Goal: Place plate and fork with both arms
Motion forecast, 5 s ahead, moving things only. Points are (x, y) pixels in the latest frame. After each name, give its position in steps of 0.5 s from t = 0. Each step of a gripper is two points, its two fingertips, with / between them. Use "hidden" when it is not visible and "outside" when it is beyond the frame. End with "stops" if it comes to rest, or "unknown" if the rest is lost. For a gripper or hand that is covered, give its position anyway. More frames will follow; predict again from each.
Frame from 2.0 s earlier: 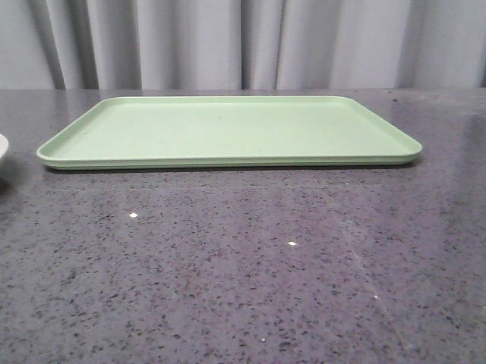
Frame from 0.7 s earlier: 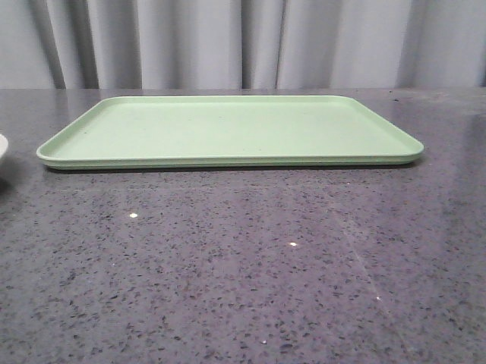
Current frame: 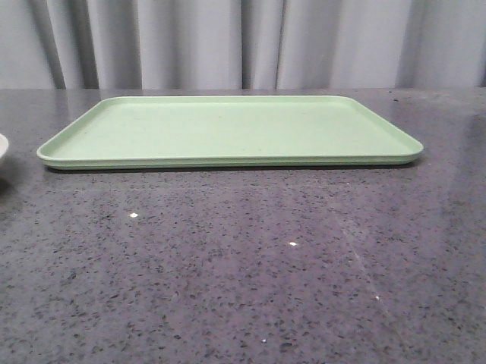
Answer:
pale pink plate: (3, 146) (3, 146) (3, 146) (3, 146) (3, 146) (3, 146) (3, 146) (3, 146) (5, 147) (10, 149) (13, 134)

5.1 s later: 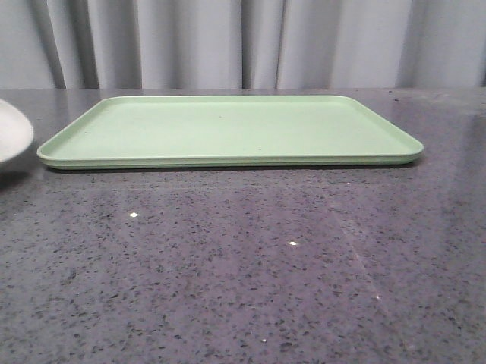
pale pink plate: (14, 131) (46, 45) (145, 60) (208, 95) (220, 115) (221, 121) stops
yellow fork: hidden (30, 44) (176, 59) (241, 94) (250, 114) (250, 118) stops
light blue spoon: hidden (5, 21) (140, 58) (209, 94) (219, 114) (219, 118) stops
robot's left gripper: outside outside (64, 51)/(66, 50) (142, 95)/(143, 94) (145, 112)/(147, 111) (137, 113)/(156, 103) (88, 51)/(110, 42) outside outside stops
robot's right gripper: outside outside outside outside outside outside outside outside outside (258, 46)/(302, 47) (247, 101)/(288, 100)

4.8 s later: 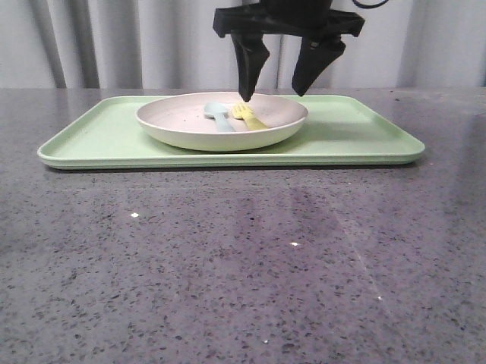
yellow fork: (250, 118) (250, 118) (250, 118) (258, 114) (263, 92) (308, 59) (352, 73) (355, 103) (341, 127) (338, 132) (338, 132)
robot's right gripper: (253, 90)/(294, 88) (243, 118)/(285, 117) (244, 117)/(282, 116) (256, 124)/(266, 124) (260, 111)/(266, 111) (298, 61)/(304, 61) (354, 73)/(360, 74) (350, 102)/(357, 102) (335, 100)/(363, 103) (343, 79)/(372, 83) (385, 37)/(418, 43)

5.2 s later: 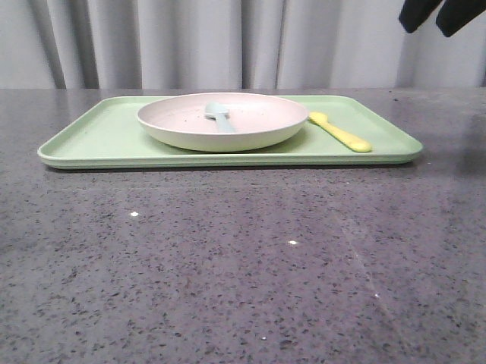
robot's right gripper: (410, 21)/(443, 27) outside outside outside stops

